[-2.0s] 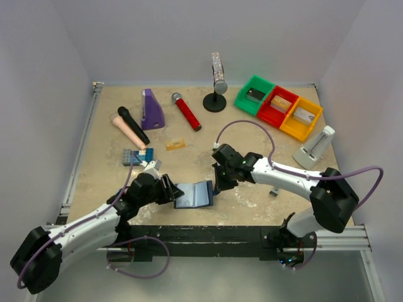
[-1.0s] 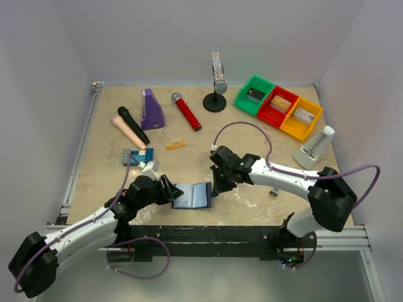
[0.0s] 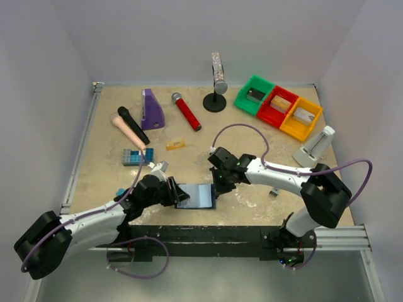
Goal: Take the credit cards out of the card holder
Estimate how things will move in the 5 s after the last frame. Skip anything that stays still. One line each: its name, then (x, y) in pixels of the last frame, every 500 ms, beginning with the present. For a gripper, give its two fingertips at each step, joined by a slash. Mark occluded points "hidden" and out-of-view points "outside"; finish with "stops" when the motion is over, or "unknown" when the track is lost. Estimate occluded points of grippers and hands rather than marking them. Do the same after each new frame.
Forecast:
dark blue card holder: (195, 196) (195, 196) (195, 196) (200, 196) (203, 196) (203, 196) (203, 196) (202, 196) stops
silver credit card: hidden hidden (187, 194) (192, 196) (195, 196) (195, 196) (195, 196) (194, 196) stops
robot's left gripper: (184, 197)/(189, 196) (186, 196)/(191, 194) (190, 191)/(196, 190) (173, 190)/(180, 188) (174, 185)/(180, 183) (189, 182)/(190, 182) (188, 188)/(188, 188) (193, 189)/(193, 189) (191, 193)/(191, 193) stops
robot's right gripper: (215, 194)/(215, 194) (215, 195)/(215, 195) (215, 196)/(215, 196) (224, 195)/(224, 195) (219, 181)/(224, 180) (199, 195)/(201, 194) (198, 198)/(204, 197) (197, 197)/(203, 197) (196, 195)/(202, 195) (194, 195)/(200, 196) (197, 195)/(197, 196)

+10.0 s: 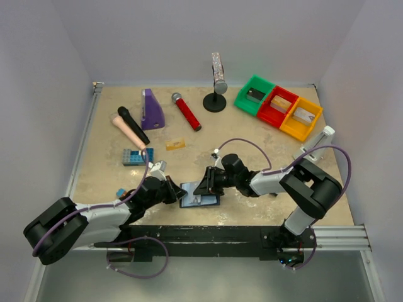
silver credit card: (195, 193) (195, 194) (195, 194) (198, 194) (202, 193) (208, 190) (210, 190) (210, 211) stops
robot's left gripper: (186, 192)/(186, 192) (186, 192)/(186, 192) (186, 192)/(186, 192) (185, 192)/(185, 192) (183, 194)/(183, 194) (181, 195)/(181, 195) (175, 176)/(184, 176) (190, 186)/(193, 194) (196, 197)/(195, 204) (197, 202)/(197, 204) (197, 205)/(197, 205)
robot's right gripper: (194, 194)/(196, 194) (195, 194)/(197, 195) (197, 195)/(198, 195) (199, 195)/(199, 195) (204, 194)/(204, 194) (210, 195)/(210, 195) (212, 184)/(212, 184) (214, 212)/(214, 212) (215, 215)/(215, 215) (211, 213)/(211, 213) (212, 213)/(212, 212)

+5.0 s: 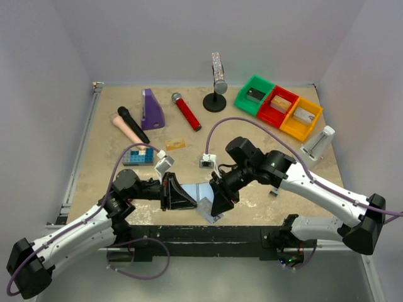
silver credit card: (209, 211) (204, 172) (198, 151) (198, 140) stops
robot's left gripper: (197, 204)/(197, 204) (194, 172)/(194, 172) (190, 150)/(190, 150) (190, 141)/(190, 141) (193, 140)/(193, 140) (193, 141)/(193, 141) (191, 143)/(193, 142) (188, 144)/(192, 141) (185, 151)/(190, 148) (158, 191)/(170, 185) (166, 191)/(175, 187)
robot's right gripper: (212, 215)/(212, 210) (227, 190)/(235, 179) (232, 192)/(244, 184) (231, 193)/(242, 186) (229, 192)/(240, 186) (228, 193)/(240, 187) (228, 194)/(240, 188) (228, 195)/(240, 189) (224, 200)/(239, 194) (213, 197)/(230, 190) (218, 196)/(227, 192)

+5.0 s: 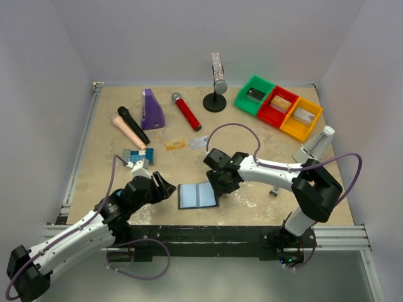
robot's left gripper: (166, 191)/(175, 187) (175, 192)/(183, 189) (182, 190)/(190, 188) (183, 195)/(191, 193) (184, 196)/(192, 194) (190, 197)/(195, 195) (194, 197)/(199, 196) (199, 195)/(204, 195) (200, 195)/(203, 195) (195, 195)/(198, 195) (184, 194)/(187, 194)
robot's right gripper: (218, 196)/(227, 192) (225, 194)/(225, 194) (225, 197)/(225, 197) (224, 197)/(224, 197) (223, 198)/(223, 198) stops

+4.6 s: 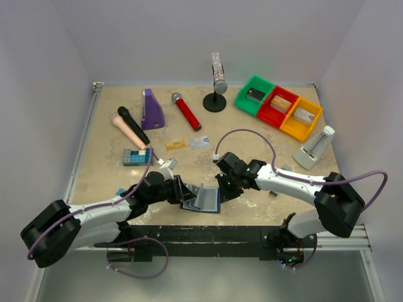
robot's left gripper: (193, 196)/(196, 195) (181, 192)/(184, 191) (186, 193)/(191, 192) (197, 188)/(204, 189) (198, 194)/(206, 195) (198, 196)/(206, 198) (198, 194)/(206, 196) (193, 192)/(201, 193) (194, 193)/(203, 195) (195, 195)/(205, 197) (191, 195)/(200, 197)
robot's right gripper: (222, 201)/(222, 201) (222, 201)/(222, 201) (219, 199)/(219, 199) (215, 199)/(215, 199) stops

